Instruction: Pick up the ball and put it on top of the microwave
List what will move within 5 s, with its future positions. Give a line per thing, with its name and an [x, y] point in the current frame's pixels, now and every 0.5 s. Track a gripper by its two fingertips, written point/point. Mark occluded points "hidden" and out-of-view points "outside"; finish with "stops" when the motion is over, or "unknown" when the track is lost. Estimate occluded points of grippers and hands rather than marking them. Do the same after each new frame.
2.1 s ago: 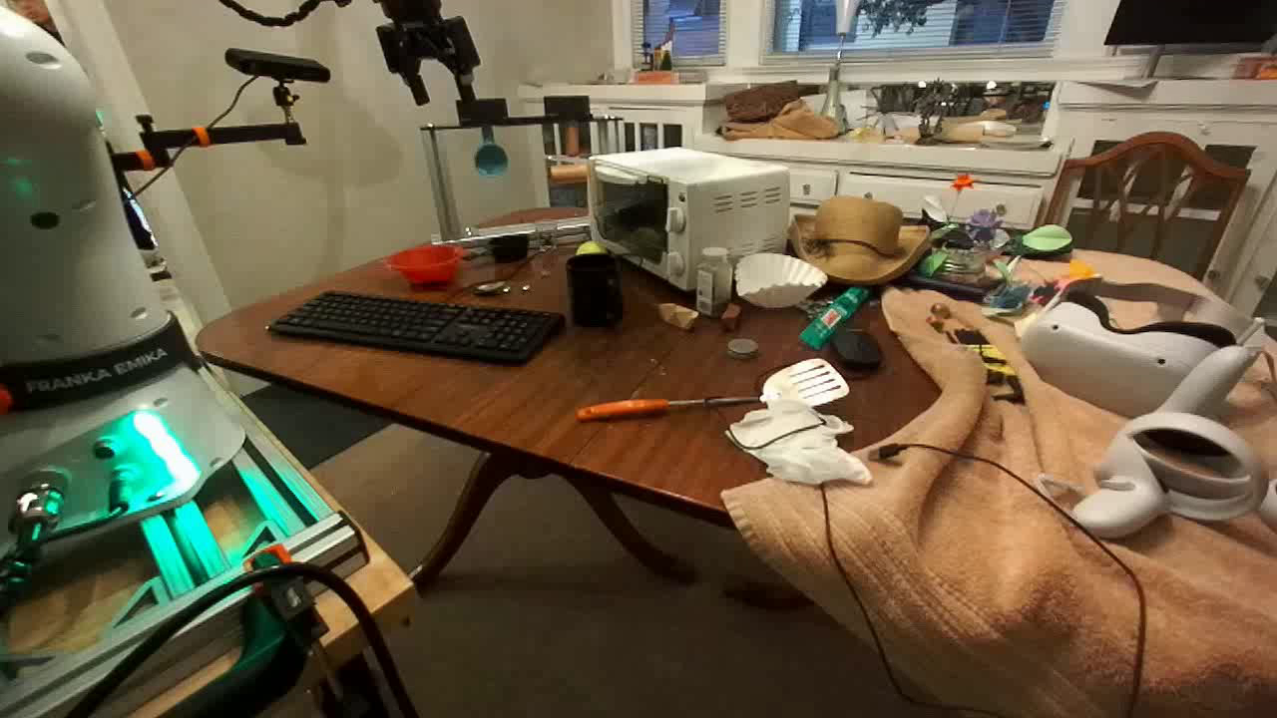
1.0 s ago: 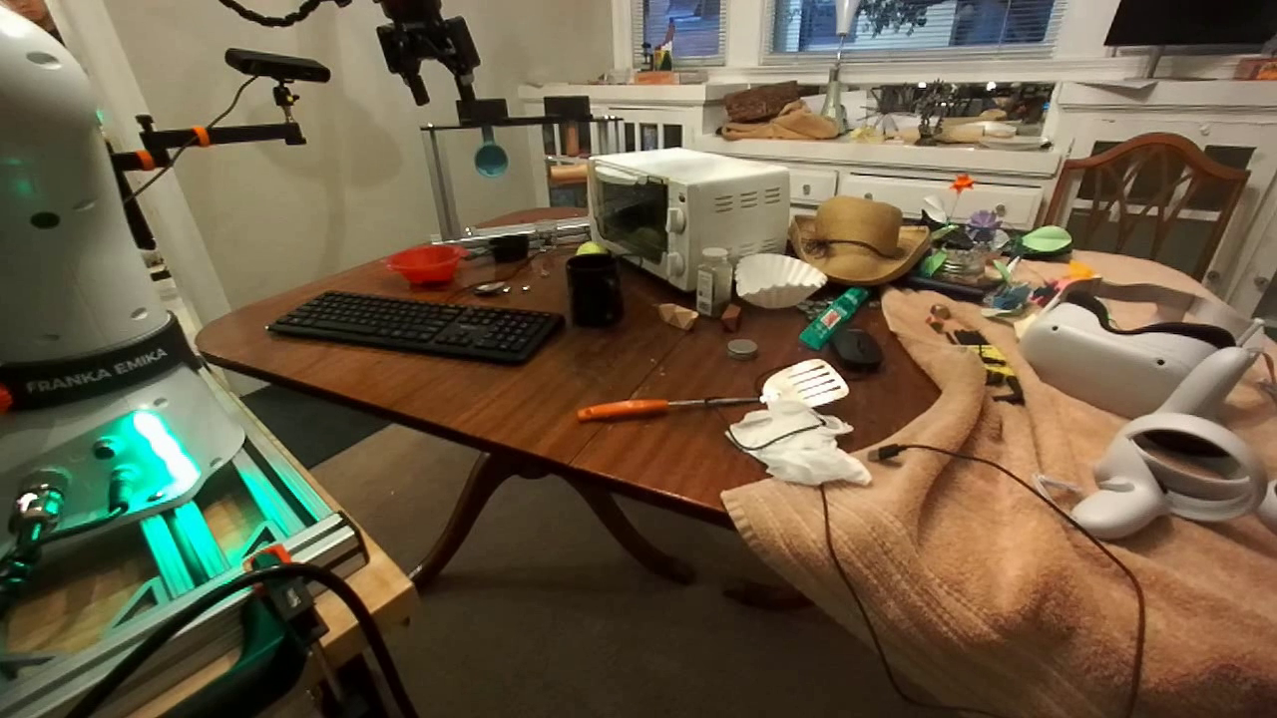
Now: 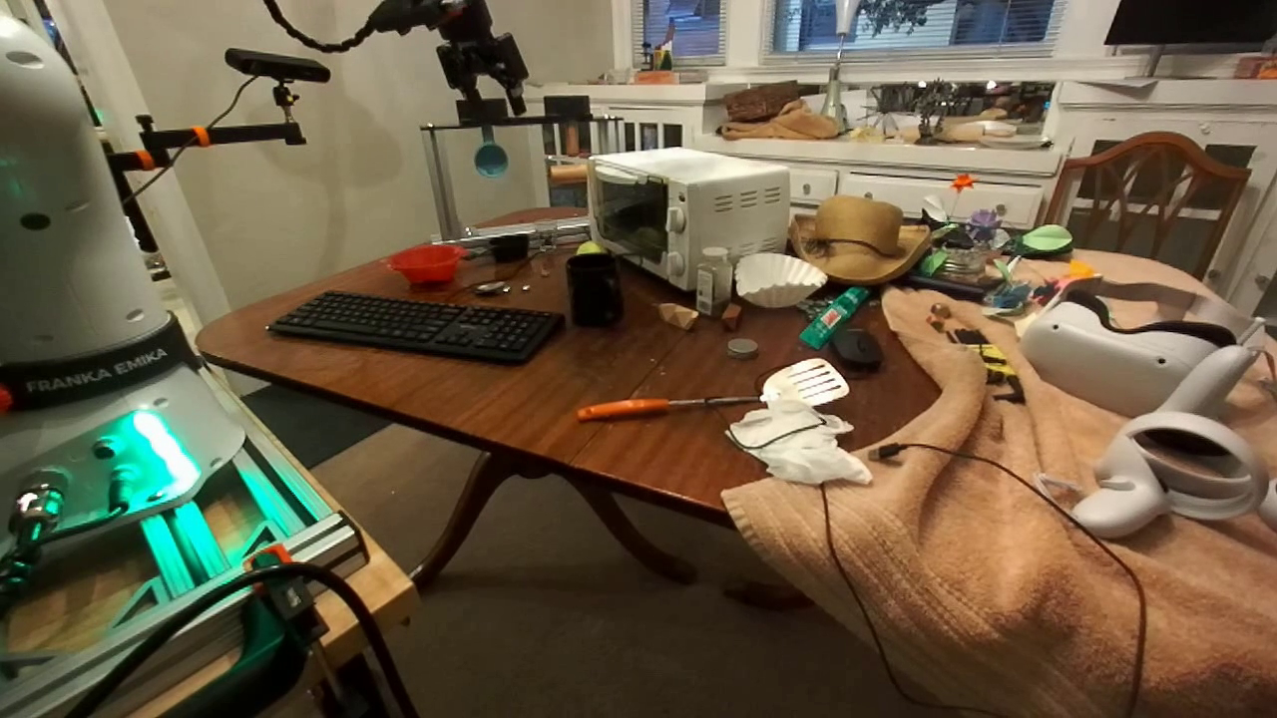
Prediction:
yellow-green tennis ball: [591, 257] [591, 257] [591, 257] [591, 257] [591, 257] [591, 257] [591, 257] [591, 257] [587, 253] [580, 246] [573, 238]
gripper: [520, 115]/[484, 116] [541, 158]/[516, 152] [550, 170]/[527, 163] [553, 193]/[536, 185] [566, 224]/[552, 214] [580, 238]/[566, 227] [586, 246]/[573, 234] [597, 252]/[584, 240] [599, 260]/[588, 248] [602, 264]/[594, 256] [590, 254]/[581, 246]

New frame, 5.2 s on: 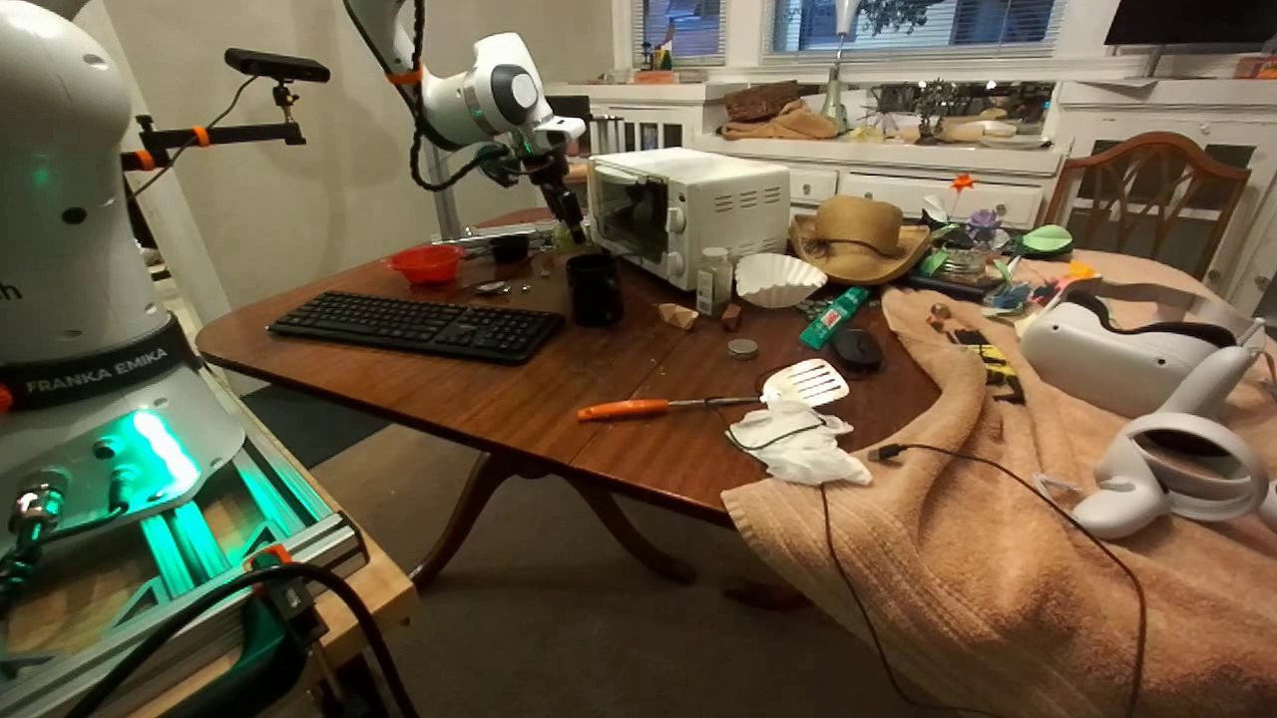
yellow-green tennis ball: [571, 235] [556, 177] [559, 129] [601, 113] [643, 122] [663, 136] [664, 141] [661, 142] [653, 142] stops
gripper: [581, 240]/[571, 233] [558, 189]/[549, 182] [564, 133]/[555, 123] [613, 117]/[604, 105] [661, 132]/[649, 121] [674, 144]/[662, 134] [677, 148]/[664, 138] [678, 147]/[661, 135] [677, 134]/[658, 122] [655, 109]/[640, 98] [613, 83]/[603, 77]

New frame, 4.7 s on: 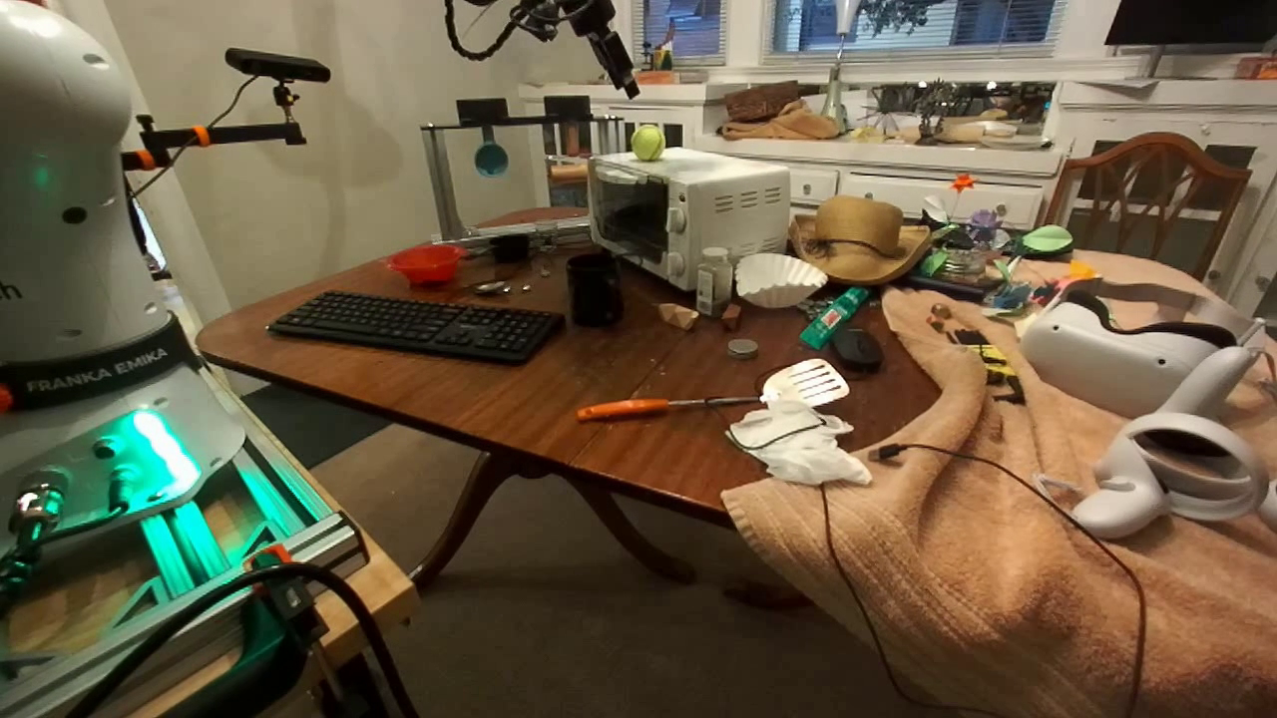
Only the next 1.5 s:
gripper: [635, 95]/[623, 87] [602, 78]/[592, 73] [591, 76]/[579, 71] unknown

